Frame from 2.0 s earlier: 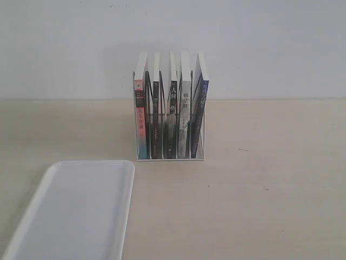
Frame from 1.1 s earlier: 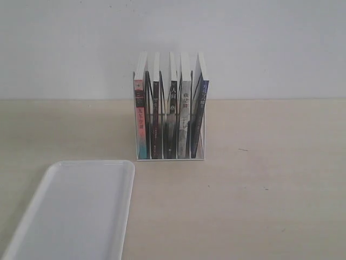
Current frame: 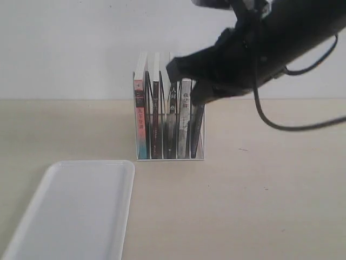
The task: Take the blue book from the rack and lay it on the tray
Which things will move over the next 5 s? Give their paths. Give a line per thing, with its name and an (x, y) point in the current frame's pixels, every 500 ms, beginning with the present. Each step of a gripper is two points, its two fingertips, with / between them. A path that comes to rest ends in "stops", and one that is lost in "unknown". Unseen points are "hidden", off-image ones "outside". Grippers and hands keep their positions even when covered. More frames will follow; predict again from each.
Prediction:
black book: (172, 107) (172, 107) (172, 107) (172, 107) (172, 106) (171, 105) (168, 105) (167, 98) (168, 82) (167, 92) (168, 103)
robot's right gripper: (189, 98)/(190, 98) (161, 55)/(169, 54) (152, 59)/(168, 58) (158, 65)/(173, 63) (160, 76)/(174, 75) (163, 78)/(168, 78) (155, 75)/(160, 75) (156, 70)/(161, 70) (159, 40)/(165, 40) (159, 53)/(164, 53) (159, 73)/(165, 73)

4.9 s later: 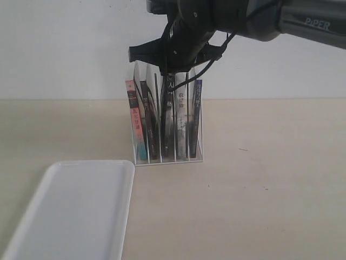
black book: (168, 102) (168, 107) stops
white-grey book: (181, 108) (184, 108) (184, 108) (184, 108) (184, 108) (184, 108) (184, 107) (186, 107) (186, 107) (186, 101) (187, 82)
robot's right gripper: (159, 70)/(164, 70) (153, 73)/(167, 73) (152, 40)/(173, 40) (173, 57)/(193, 55) (174, 62)/(189, 61) (167, 73)/(185, 71) (171, 74)/(181, 73) (171, 74)/(181, 73) (170, 77)/(183, 75) (172, 72)/(182, 71) (176, 43)/(186, 42)

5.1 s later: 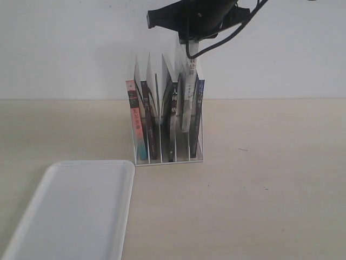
white-grey book: (187, 77) (188, 74) (187, 86) (185, 103) (184, 106) stops
robot's right gripper: (176, 37)/(187, 36) (179, 32)/(189, 32) (176, 50)/(186, 50) (170, 71)/(182, 70) (168, 69)/(180, 69) (164, 62)/(184, 62) (180, 46)/(206, 43) (183, 65)/(205, 63) (183, 74)/(202, 72) (183, 80)/(202, 78) (189, 80)/(194, 80)

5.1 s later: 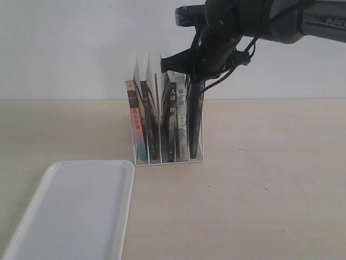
blue book: (196, 107) (201, 70) (193, 48) (155, 51) hidden hidden hidden hidden (62, 161) (61, 167) (63, 181)
robot's right gripper: (189, 80)/(194, 79) (198, 32)/(204, 32) outside outside (45, 149)/(49, 139) (49, 146)/(51, 137) (44, 157)/(45, 148) (52, 152)/(53, 143) (62, 170)/(63, 162) (63, 169)/(63, 161) (52, 182)/(61, 144)

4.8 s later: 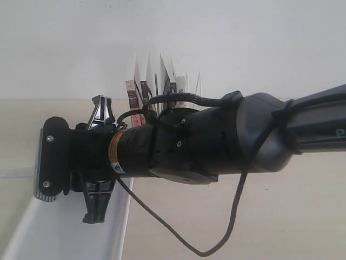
blue book: (59, 173) (70, 195) (72, 219) stops
robot's right gripper: (59, 180)/(62, 148) (37, 161)/(53, 121) (18, 35)/outside (142, 14)/outside (234, 120)/(269, 91) (264, 144)/(265, 144) (239, 125)/(239, 125) (249, 151)/(250, 151) outside outside outside

